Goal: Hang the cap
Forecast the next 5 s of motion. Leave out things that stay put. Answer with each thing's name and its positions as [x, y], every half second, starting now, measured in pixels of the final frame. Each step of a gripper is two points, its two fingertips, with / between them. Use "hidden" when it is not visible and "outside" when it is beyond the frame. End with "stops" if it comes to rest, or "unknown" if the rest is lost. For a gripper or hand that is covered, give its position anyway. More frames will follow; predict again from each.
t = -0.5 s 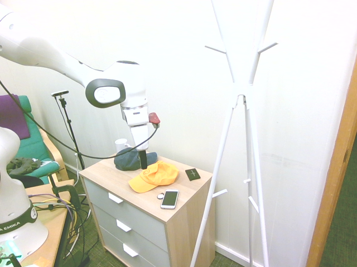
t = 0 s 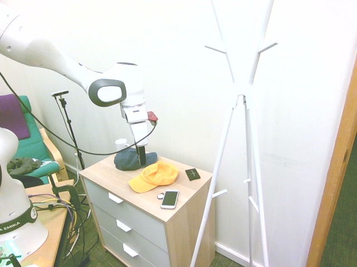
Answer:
yellow baseball cap: [155, 176] [155, 176] [155, 176] [155, 176] [155, 177] [155, 177] [156, 177] [161, 171] [180, 143] [187, 108] [179, 68]
gripper: [144, 161]/[140, 152] [150, 158]/[144, 152] [157, 162]/[149, 156] [165, 159]/[157, 153] [166, 162]/[159, 156] [165, 163]/[161, 160] [164, 164]/[163, 162] [166, 153]/[166, 152] [174, 121]/[174, 121] [179, 81]/[179, 82] [172, 36]/[172, 38]

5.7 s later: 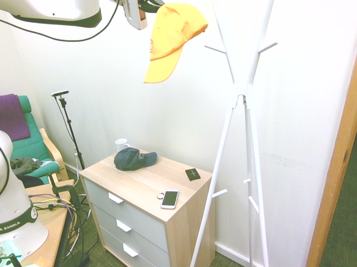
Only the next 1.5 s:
yellow baseball cap: [172, 40] [185, 65] [201, 83] [207, 85]
gripper: [162, 6]/[162, 8] [173, 33]/[173, 36] [180, 58]/[180, 60] [183, 56]/[183, 62]

